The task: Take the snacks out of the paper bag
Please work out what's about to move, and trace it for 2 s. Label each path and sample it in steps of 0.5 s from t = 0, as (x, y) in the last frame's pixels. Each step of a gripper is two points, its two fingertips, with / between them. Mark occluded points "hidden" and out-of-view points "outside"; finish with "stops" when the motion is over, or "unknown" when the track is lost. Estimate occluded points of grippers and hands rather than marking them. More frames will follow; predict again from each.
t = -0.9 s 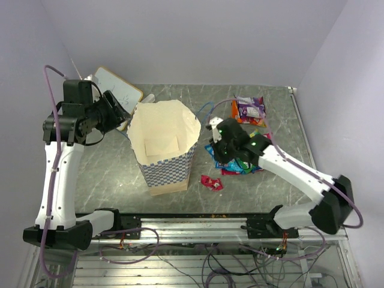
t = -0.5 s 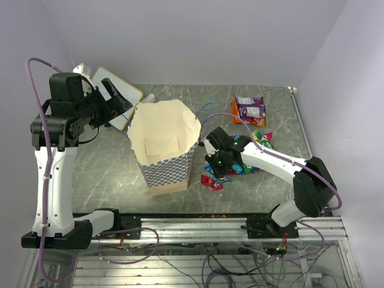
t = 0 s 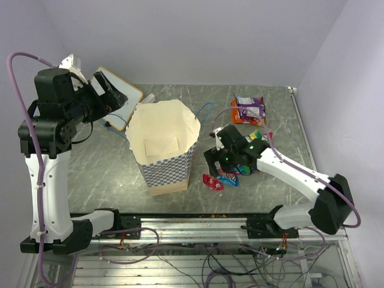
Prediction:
robot's left gripper: (104, 107)/(126, 97) (97, 108)/(120, 99) (71, 100)/(97, 96) (58, 98)/(85, 92) (62, 96)/(89, 90)
robot's right gripper: (211, 173)/(228, 164) (230, 132)/(254, 126) (304, 91)/(332, 92) (292, 93)/(321, 95) (289, 91)/(319, 94)

